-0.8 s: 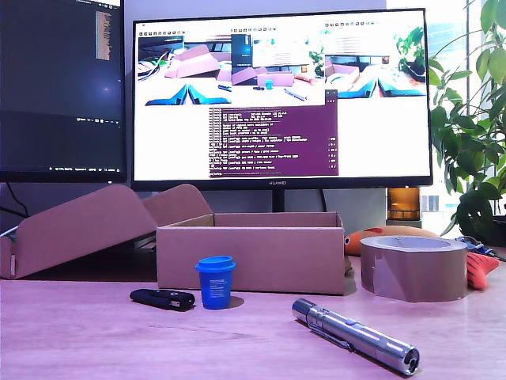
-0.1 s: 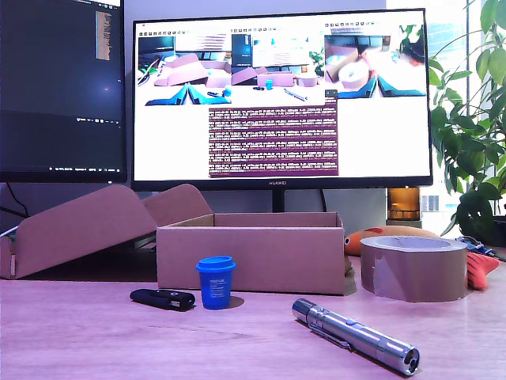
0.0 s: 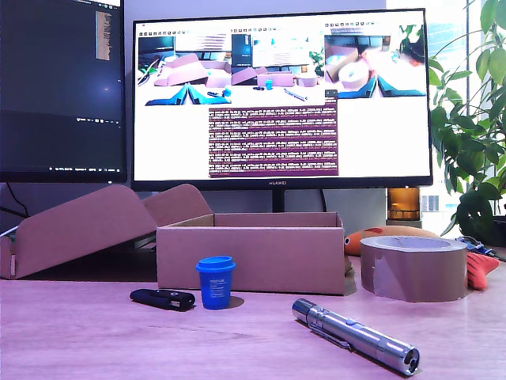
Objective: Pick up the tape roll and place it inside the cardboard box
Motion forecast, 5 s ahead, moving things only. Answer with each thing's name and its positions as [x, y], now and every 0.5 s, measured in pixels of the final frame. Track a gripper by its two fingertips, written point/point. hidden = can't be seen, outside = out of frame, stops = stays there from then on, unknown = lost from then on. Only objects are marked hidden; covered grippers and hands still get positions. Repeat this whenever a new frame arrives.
brown tape roll: [414, 268] [414, 268] [414, 268] [414, 268] [414, 268] [421, 267] [400, 237] [325, 166] [298, 212] [294, 247] hidden
right black gripper: outside [463, 142]/[459, 134] [455, 172]/[437, 164] [419, 230]/[418, 221] [402, 268]/[415, 256] [406, 276]/[417, 264] [376, 242]/[386, 232] [298, 170]/[308, 161] [270, 223]/[279, 213] [261, 240]/[274, 227] [257, 206]/[268, 194]

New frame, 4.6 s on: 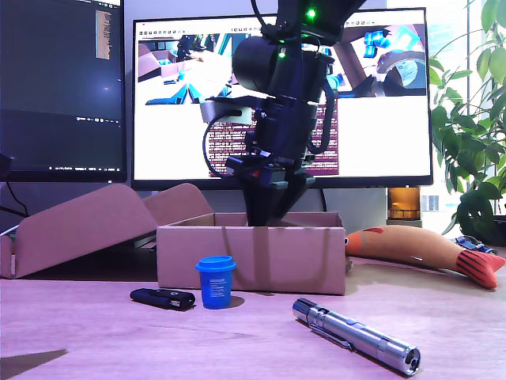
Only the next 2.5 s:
right black gripper: [259, 241]/[274, 226] [256, 198]/[267, 186] [252, 155]/[261, 146] [249, 112]/[255, 106] outside outside

